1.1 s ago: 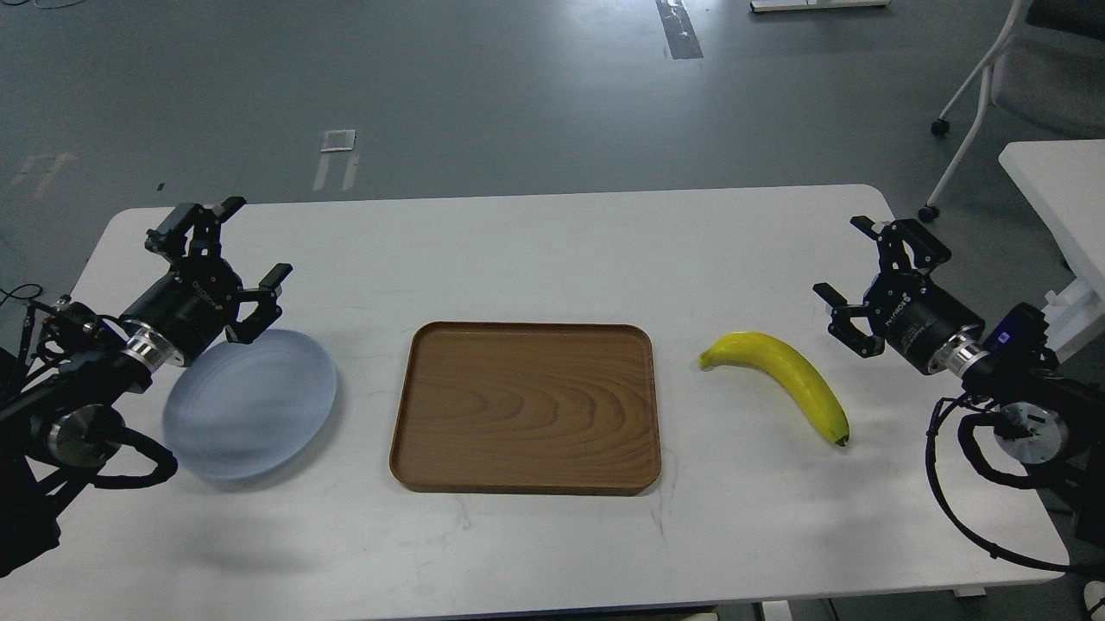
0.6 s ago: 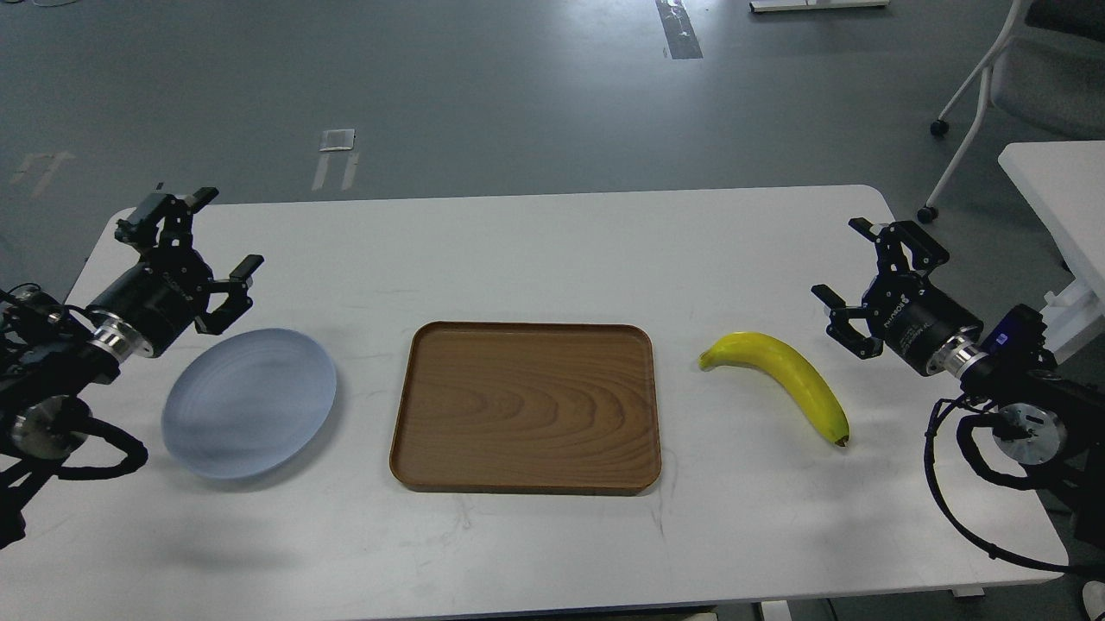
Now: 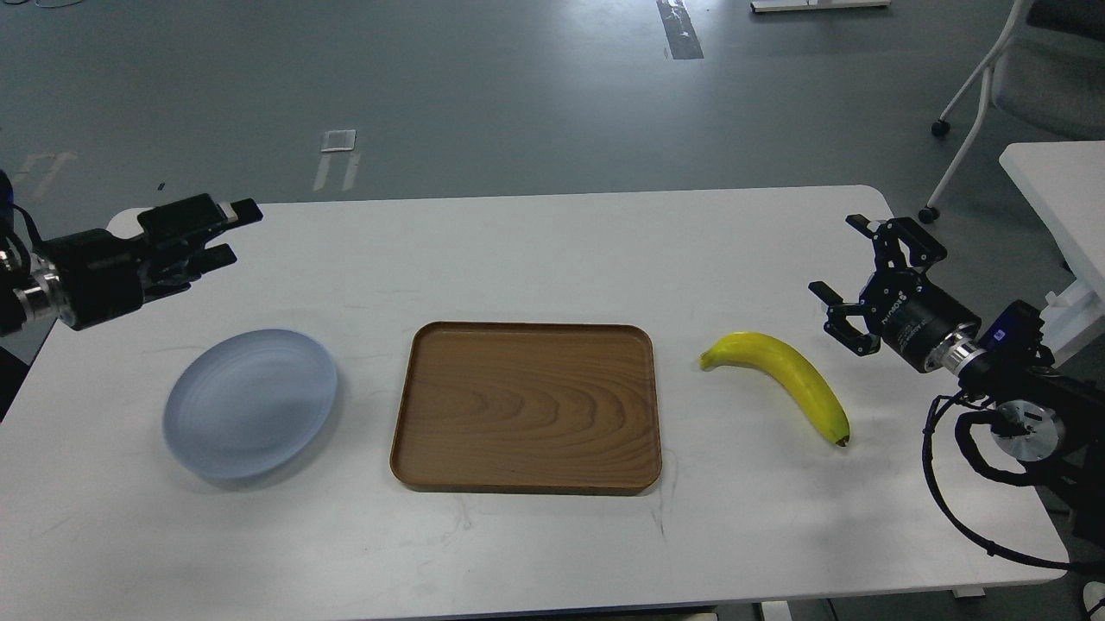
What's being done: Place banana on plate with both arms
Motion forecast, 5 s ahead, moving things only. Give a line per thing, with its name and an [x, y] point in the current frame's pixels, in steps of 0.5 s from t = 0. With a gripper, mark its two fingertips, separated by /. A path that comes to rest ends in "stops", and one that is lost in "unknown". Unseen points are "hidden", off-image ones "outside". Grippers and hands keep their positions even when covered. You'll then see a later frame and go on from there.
light blue plate: [250, 404] [250, 404] [250, 404] [245, 404] [261, 357] [352, 331] [469, 366] [542, 393] stops
robot's left gripper: [246, 197]/[227, 240] [195, 333]/[135, 329] [193, 385]/[140, 388] [169, 394]/[169, 394] [180, 365]/[180, 365] [292, 274]/[292, 274] [461, 313]/[461, 313] [497, 332]/[497, 332] [527, 304]/[479, 287] [368, 90]/[384, 160] [209, 152]/[255, 215]
robot's right gripper: [856, 219]/[818, 280] [851, 220]/[814, 282] [849, 220]/[812, 281] [849, 222]/[811, 284] [844, 221]/[806, 282] [846, 218]/[808, 280] [852, 219]/[815, 281] [853, 223]/[816, 284] [851, 219]/[814, 281] [858, 217]/[821, 280] [812, 205]/[801, 269]

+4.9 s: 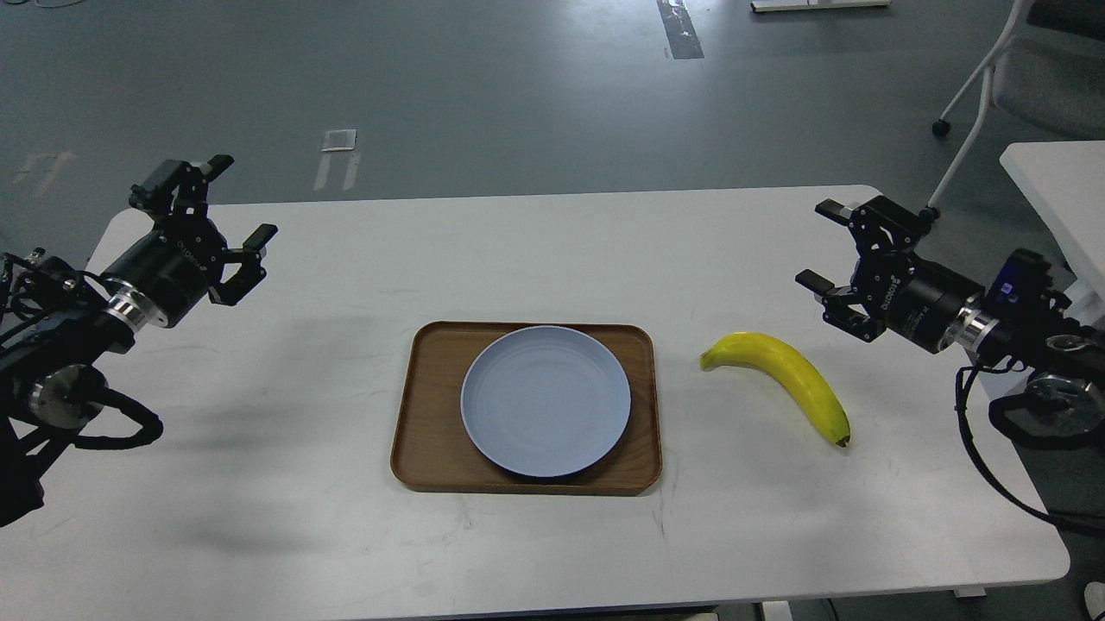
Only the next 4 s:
yellow banana: [787, 376] [787, 376] [787, 376] [787, 376] [693, 366] [598, 357] [553, 376] [550, 383] [549, 386]
robot's right gripper: [824, 205]/[803, 271] [796, 315]/[847, 314] [766, 358]/[815, 332] [766, 379]/[776, 372] [767, 317]/[771, 315] [600, 345]/[604, 342] [558, 372]/[568, 367] [537, 369]/[587, 350] [600, 221]/[642, 248]

